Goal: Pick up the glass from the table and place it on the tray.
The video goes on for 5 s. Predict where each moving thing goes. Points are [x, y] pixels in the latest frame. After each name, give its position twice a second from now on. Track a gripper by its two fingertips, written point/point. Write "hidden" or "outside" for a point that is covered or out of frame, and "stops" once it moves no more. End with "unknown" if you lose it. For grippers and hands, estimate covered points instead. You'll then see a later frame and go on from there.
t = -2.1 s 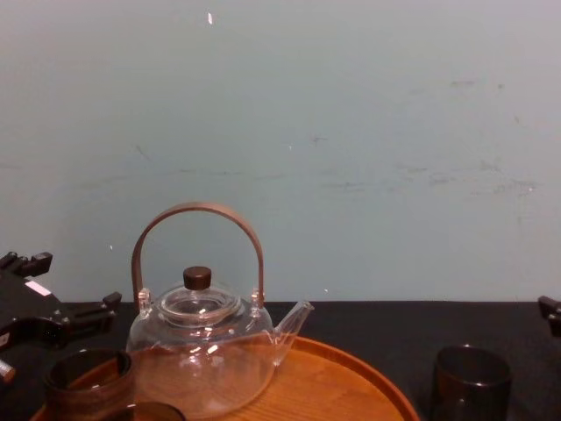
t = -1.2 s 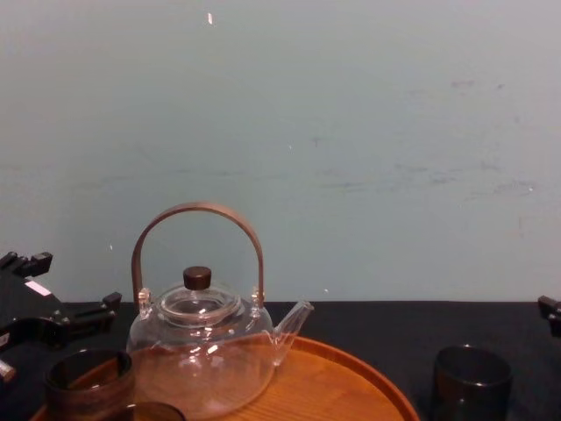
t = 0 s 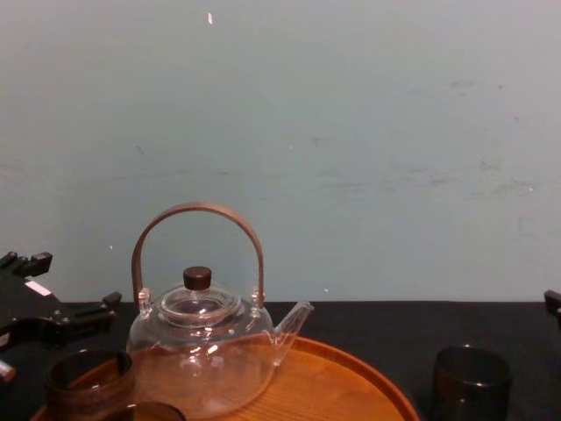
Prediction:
right gripper: [548, 299]/[559, 261] outside outside outside outside outside outside outside outside outside [449, 382]/[478, 323]

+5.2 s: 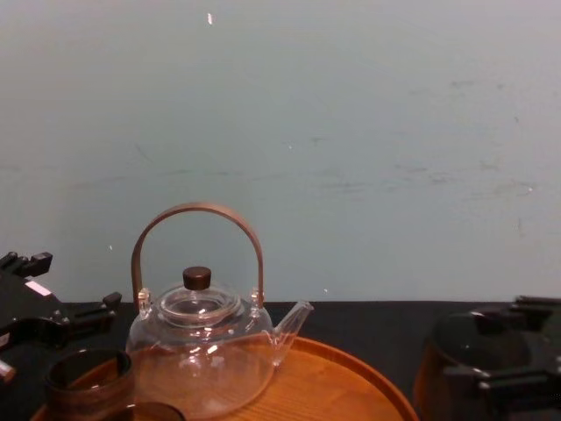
smoky brown glass: [472, 374] [423, 385] [374, 397] [325, 409] [324, 412] [322, 414] stops
right gripper: [449, 382]/[478, 323] [405, 395]/[430, 345] [361, 408]/[381, 368] [317, 419]/[333, 390] [316, 419]/[333, 398] [327, 419]/[346, 398] [341, 419]/[362, 396] [368, 419]/[391, 393] [455, 419]/[483, 373] [497, 419]/[528, 372] [491, 415]/[526, 375]

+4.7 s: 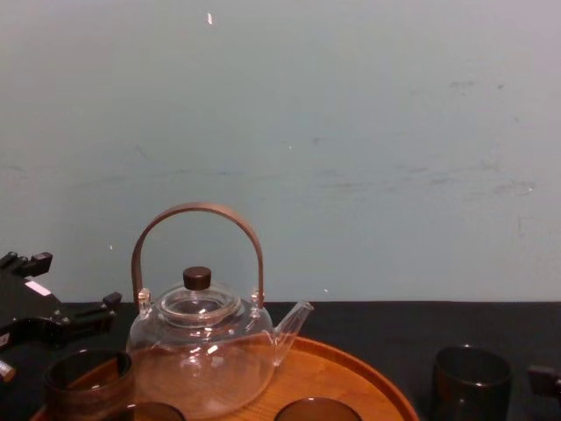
smoky brown glass: [472, 388] [472, 388] [472, 388] [470, 388] [469, 388] [468, 388] [472, 376] [463, 343] [416, 323] [372, 336] [362, 362]
right gripper: [500, 419]/[532, 380] [485, 410]/[522, 371] [469, 399]/[512, 362] [442, 395]/[488, 358] [433, 393]/[478, 357] [434, 392]/[477, 357] [439, 377]/[481, 342] [433, 340]/[472, 304] [386, 323]/[423, 282] [341, 338]/[377, 295] [331, 367]/[367, 323]

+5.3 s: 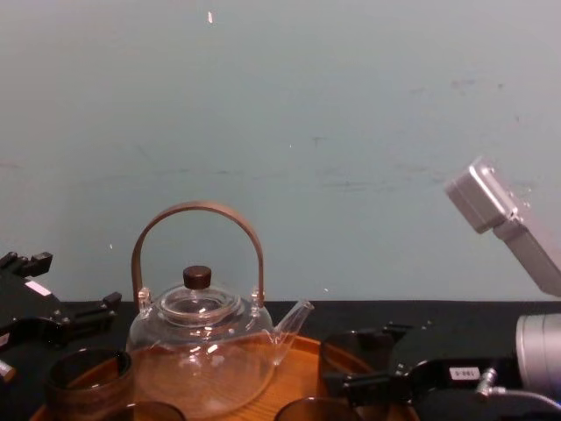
right gripper: [325, 384]/[360, 339] [326, 387]/[362, 342] [326, 390]/[363, 344] [332, 392]/[370, 345] [359, 391]/[395, 341] [419, 386]/[450, 332] [479, 341]/[519, 295] [511, 305]/[555, 264] [514, 332]/[559, 292] [513, 342]/[559, 302] [513, 345]/[559, 304]

